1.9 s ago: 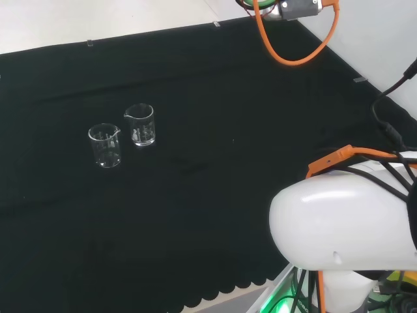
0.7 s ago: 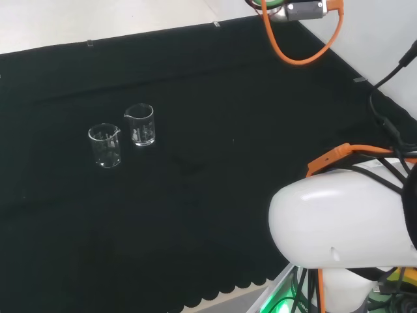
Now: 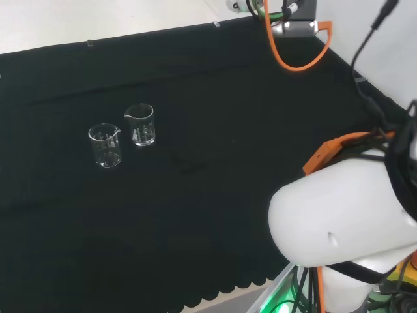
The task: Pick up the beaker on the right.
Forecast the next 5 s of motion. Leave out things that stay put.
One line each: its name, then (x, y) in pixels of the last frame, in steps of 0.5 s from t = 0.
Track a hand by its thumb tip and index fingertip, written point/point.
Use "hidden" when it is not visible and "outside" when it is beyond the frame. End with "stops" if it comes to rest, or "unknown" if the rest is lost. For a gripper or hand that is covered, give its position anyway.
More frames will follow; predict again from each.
black and white robot hand: (229, 5)/(241, 0) (217, 30)/(227, 1) (210, 44)/(219, 12) (201, 59)/(206, 25) (184, 84)/(185, 51) (178, 98)/(177, 67) (175, 108)/(173, 80) (173, 117)/(171, 89) (168, 121)/(164, 93) (163, 125)/(160, 95) (154, 125)/(152, 95)

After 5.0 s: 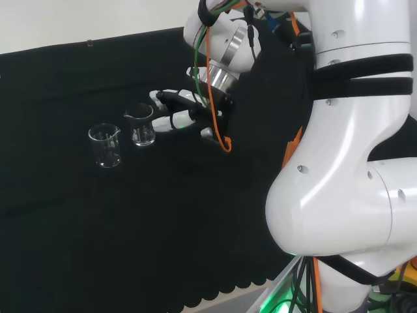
black and white robot hand: (154, 125)/(152, 95) (149, 128)/(147, 96) (146, 127)/(146, 96) (143, 128)/(143, 98) (140, 128)/(141, 99) (138, 128)/(138, 100) (136, 128)/(137, 99) (136, 128)/(136, 99) (134, 130)/(134, 100) (134, 130)/(133, 102) (133, 130)/(133, 105)

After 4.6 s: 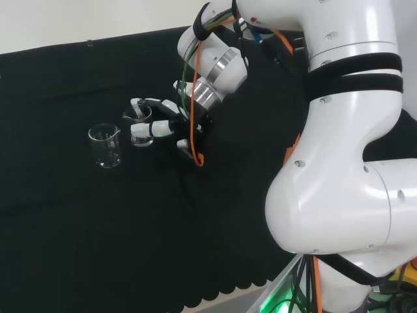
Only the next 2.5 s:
clear glass beaker: (139, 126) (140, 126) (140, 126) (141, 124) (147, 114) (153, 103)
black and white robot hand: (134, 130)/(133, 102) (132, 130)/(134, 106) (131, 129)/(134, 109) (131, 127)/(136, 109) (137, 118)/(141, 98) (143, 108)/(147, 87)

